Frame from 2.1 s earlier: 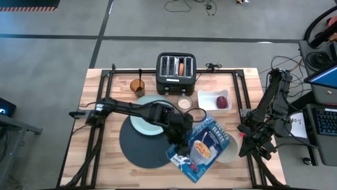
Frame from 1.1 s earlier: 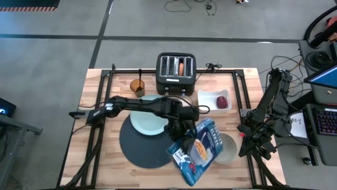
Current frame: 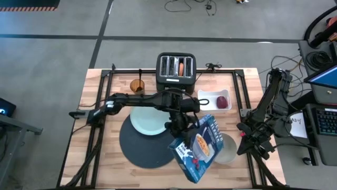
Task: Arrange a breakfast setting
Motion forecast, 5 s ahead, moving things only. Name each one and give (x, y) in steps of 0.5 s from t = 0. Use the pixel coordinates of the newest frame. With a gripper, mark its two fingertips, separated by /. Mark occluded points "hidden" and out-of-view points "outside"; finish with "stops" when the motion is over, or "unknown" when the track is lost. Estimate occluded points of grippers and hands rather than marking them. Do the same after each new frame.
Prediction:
robot's left gripper: (182, 146)/(188, 149) (183, 145)/(189, 148) (185, 145)/(191, 148) (185, 147)/(191, 150) (186, 149)/(192, 152) (186, 151)/(192, 154) (183, 151)/(189, 154) stops

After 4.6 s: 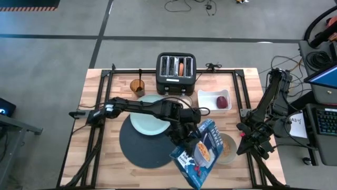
blue cereal box: (196, 154) (196, 154) (195, 154) (196, 153) (197, 153) (200, 151) (204, 148) (208, 145) (212, 143) (213, 140) (204, 132)
robot's left gripper: (184, 153)/(190, 157) (184, 153)/(190, 157) (182, 153)/(188, 157) (183, 152)/(189, 156) (184, 151)/(189, 156) (184, 150)/(188, 156) (187, 146)/(189, 154) (190, 144)/(191, 153) (191, 141)/(191, 151) (189, 139)/(190, 149) (186, 137)/(187, 147)
robot's right gripper: (237, 154)/(237, 154) (237, 154)/(237, 154) (237, 154)/(237, 154) (237, 154)/(237, 154) (237, 154)/(237, 154) (237, 154)/(237, 154) (237, 155)/(237, 154) (238, 155)/(238, 155) (243, 159)/(243, 159) (247, 162)/(247, 162) (249, 162)/(249, 162)

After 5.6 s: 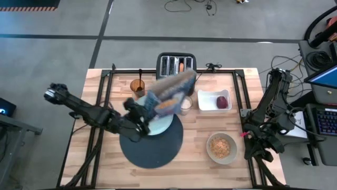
blue cereal box: (168, 97) (126, 65) (108, 63) (108, 66) (114, 72) (116, 77) (118, 78) stops
robot's left gripper: (151, 106)/(156, 115) (116, 80)/(124, 85) (107, 80)/(115, 83) (108, 83)/(115, 83) (113, 90)/(121, 90) (115, 93)/(123, 93) (118, 95)/(127, 96) (117, 96)/(128, 97) (119, 103)/(130, 107) (132, 112)/(138, 124) (142, 120)/(142, 131)
robot's right gripper: (245, 159)/(245, 159) (245, 159)/(245, 159) (246, 159)/(246, 159) (243, 159)/(243, 159) (243, 158)/(243, 158) (243, 158)/(243, 158) (242, 157)/(242, 157) (239, 155)/(239, 155) (221, 119)/(221, 119) (197, 107)/(197, 107) (172, 91)/(172, 91)

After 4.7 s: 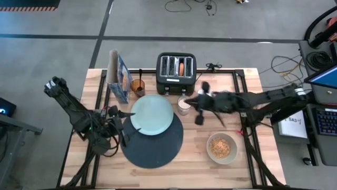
robot's left gripper: (136, 114)/(141, 128) (142, 119)/(141, 126) (128, 92)/(130, 94) (123, 88)/(124, 90) stops
robot's right gripper: (184, 101)/(184, 101) (168, 85)/(168, 85) (177, 68)/(177, 68) (183, 63)/(188, 61) (181, 68)/(185, 66) (179, 69)/(182, 68) (181, 66)/(181, 66) (183, 60)/(184, 60) (158, 98)/(158, 98) (153, 104)/(153, 103) (154, 99)/(156, 96)

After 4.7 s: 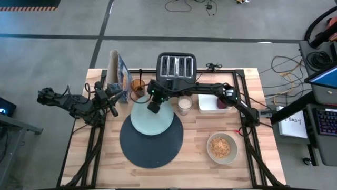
dark red fruit: (222, 102) (222, 102) (222, 102) (222, 102) (222, 102) (222, 102) (222, 102) (220, 103) (218, 103) (212, 99) (211, 91)
robot's right gripper: (154, 100)/(154, 99) (156, 99)/(158, 95) (179, 87)/(182, 83) (202, 79)/(210, 75) (209, 90)/(219, 87) (215, 97)/(224, 95) (216, 102)/(225, 100) (211, 98)/(220, 96) (212, 102)/(220, 100) (208, 95)/(213, 94) (207, 88)/(212, 86)

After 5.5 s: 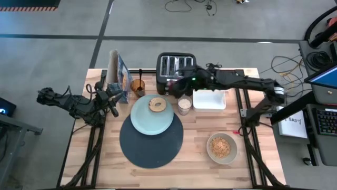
dark red fruit: (174, 89) hidden (162, 115) (159, 119) (157, 123) stops
robot's left gripper: (123, 91)/(124, 93) (123, 91)/(124, 93) (123, 91)/(124, 93) (123, 91)/(124, 93) (123, 91)/(125, 93) (124, 91)/(125, 93) (125, 93)/(126, 94) (129, 93)/(130, 94) stops
robot's right gripper: (172, 85)/(176, 82) (161, 108)/(163, 103) (160, 114)/(162, 109) (158, 116)/(160, 111) (155, 114)/(156, 107) (157, 123)/(155, 116) (165, 119)/(163, 112) (175, 103)/(174, 95) (184, 101)/(185, 93) (188, 103)/(188, 95) (190, 103)/(190, 95)

